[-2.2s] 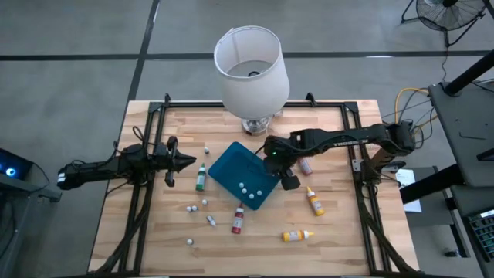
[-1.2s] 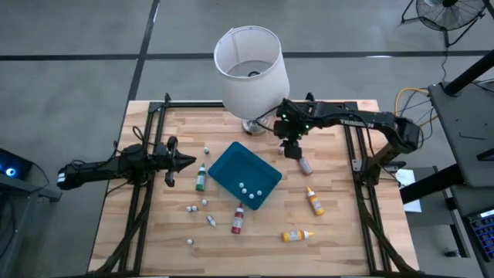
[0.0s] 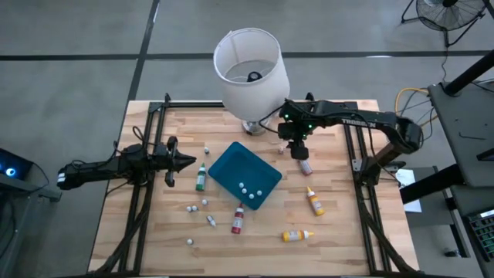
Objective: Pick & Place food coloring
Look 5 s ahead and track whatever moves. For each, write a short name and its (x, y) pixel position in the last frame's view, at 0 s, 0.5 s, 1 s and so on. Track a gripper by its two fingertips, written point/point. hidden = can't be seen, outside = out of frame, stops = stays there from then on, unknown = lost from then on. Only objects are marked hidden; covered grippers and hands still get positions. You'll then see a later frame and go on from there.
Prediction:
robot's right gripper: (286, 148)/(285, 141) (291, 149)/(291, 142) (289, 152)/(290, 146) (282, 152)/(282, 146) (278, 147)/(279, 141) (277, 144)/(278, 138) (276, 149)/(277, 144) (280, 151)/(280, 145) stops

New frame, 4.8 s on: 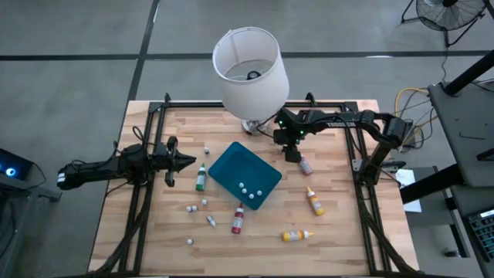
robot's right gripper: (280, 152)/(279, 146) (279, 152)/(278, 146) (279, 152)/(278, 148) (278, 151)/(278, 149) (279, 150)/(279, 148) (280, 149)/(280, 148) (274, 158)/(274, 156) (263, 168)/(263, 166) (257, 183)/(256, 181) (254, 187)/(253, 186) (254, 189)/(253, 187)

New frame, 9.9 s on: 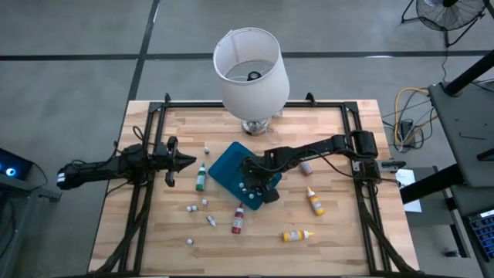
robot's right gripper: (253, 190)/(251, 186) (253, 190)/(250, 185) (257, 184)/(255, 178) (270, 168)/(271, 163) (285, 160)/(288, 157) (288, 157)/(292, 153) (289, 156)/(298, 150) (290, 156)/(299, 150) (293, 159)/(302, 153) stops

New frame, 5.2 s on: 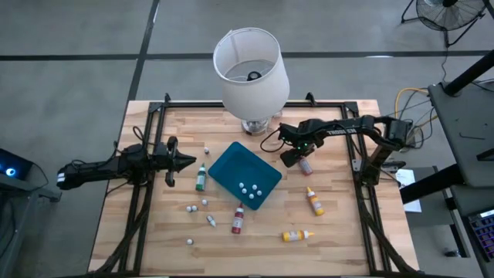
red food coloring bottle: (304, 164) (305, 164) (300, 164) (283, 167) (269, 162) (251, 156) (247, 153) (249, 156) (252, 160) (254, 165) (250, 164)
robot's right gripper: (295, 159)/(299, 156) (294, 157)/(298, 155) (290, 158)/(293, 155) (272, 161)/(274, 158) (264, 157)/(266, 153) (244, 152)/(245, 148) (240, 149)/(241, 145) (249, 147)/(251, 143) (248, 160)/(249, 155) (250, 164)/(250, 159) (246, 162)/(247, 158)

